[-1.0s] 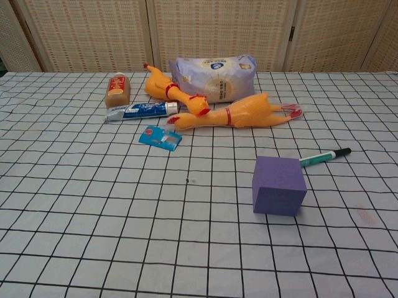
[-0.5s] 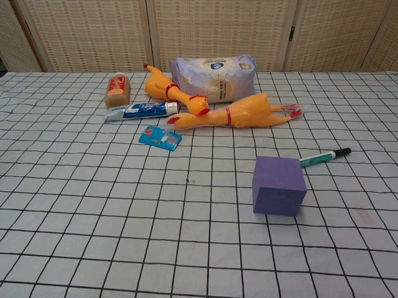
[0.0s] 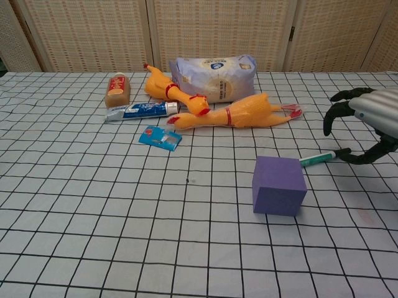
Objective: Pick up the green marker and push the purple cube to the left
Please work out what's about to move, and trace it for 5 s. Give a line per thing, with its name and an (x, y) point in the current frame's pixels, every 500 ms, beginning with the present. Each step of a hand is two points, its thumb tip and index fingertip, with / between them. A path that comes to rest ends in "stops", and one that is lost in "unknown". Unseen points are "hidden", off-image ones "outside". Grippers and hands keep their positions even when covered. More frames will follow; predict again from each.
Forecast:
green marker: (319, 158) (319, 158) (319, 158) (322, 161) (326, 164) (338, 160) (373, 174) (331, 178) (289, 165) (277, 178) (238, 183)
purple cube: (279, 186) (279, 186) (279, 186) (279, 186) (279, 186) (279, 186) (279, 186) (273, 185) (236, 183) (221, 192) (180, 198)
silver robot hand: (340, 156)/(326, 135) (322, 158)/(314, 144) (320, 165)/(312, 153) (318, 169)/(314, 157) (320, 171)/(318, 161) (328, 166)/(326, 156) (362, 182)/(360, 170) (321, 184)/(318, 173) (279, 172)/(277, 161) (269, 186)/(265, 175) (230, 191)/(227, 179)

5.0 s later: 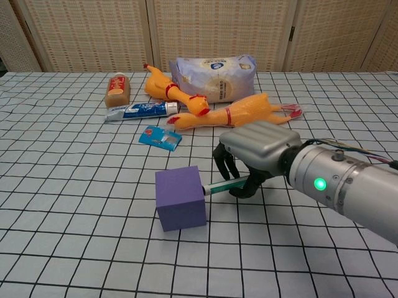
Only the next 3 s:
green marker: (238, 183) (184, 191) (137, 197) (151, 176) (273, 154) (329, 174) (331, 178)
purple cube: (180, 198) (124, 208) (75, 221) (62, 226) stops
silver robot hand: (230, 191)/(227, 179) (178, 199)/(175, 188) (131, 206)/(129, 193) (144, 185)/(143, 172) (264, 163)/(262, 152) (325, 182)/(317, 161) (354, 183)/(320, 125)

